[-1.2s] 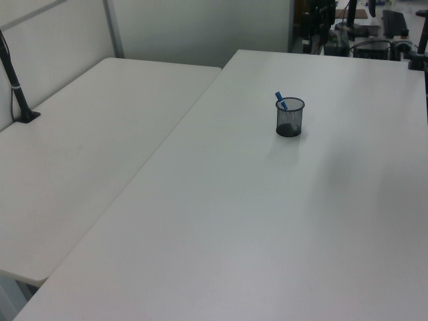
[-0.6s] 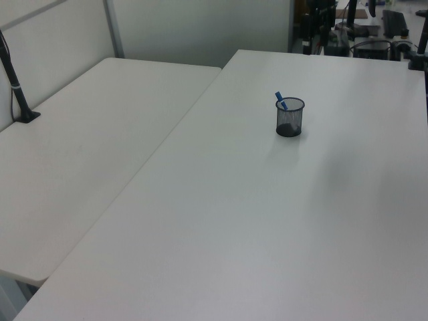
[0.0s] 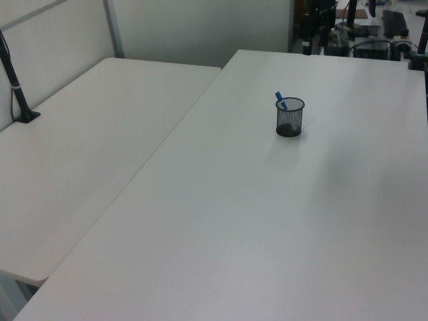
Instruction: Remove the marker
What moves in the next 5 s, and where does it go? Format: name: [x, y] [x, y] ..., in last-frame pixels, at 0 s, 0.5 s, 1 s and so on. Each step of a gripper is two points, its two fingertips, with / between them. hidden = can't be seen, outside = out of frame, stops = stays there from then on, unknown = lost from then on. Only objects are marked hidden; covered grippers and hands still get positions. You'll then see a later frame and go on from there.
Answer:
gripper: [323, 47]/[307, 55] [322, 48]/[307, 56] [323, 44]/[309, 51] [309, 51]/[295, 59] [298, 68]/[283, 76] [290, 80]/[277, 87] [284, 89]/[274, 96] [282, 90]/[273, 95] [282, 93]/[274, 99] [281, 99]/[277, 102] [281, 99]/[279, 101]

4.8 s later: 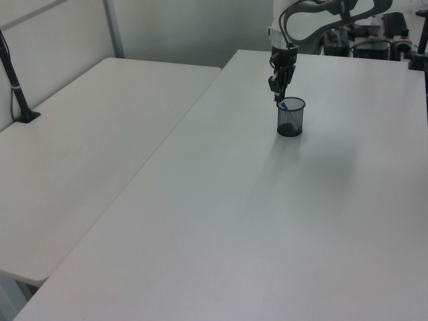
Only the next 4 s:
blue and white marker: [288, 112] [289, 102] [296, 80] [305, 92] [311, 145] [304, 159] [302, 164] stops
gripper: [281, 99]/[278, 101] [282, 89]/[279, 91] [285, 58]/[282, 60] [295, 73]/[293, 75] [295, 137]/[294, 140] [289, 149]/[288, 153] [286, 142]/[281, 152] [290, 94]/[279, 107] [309, 60]/[296, 70]

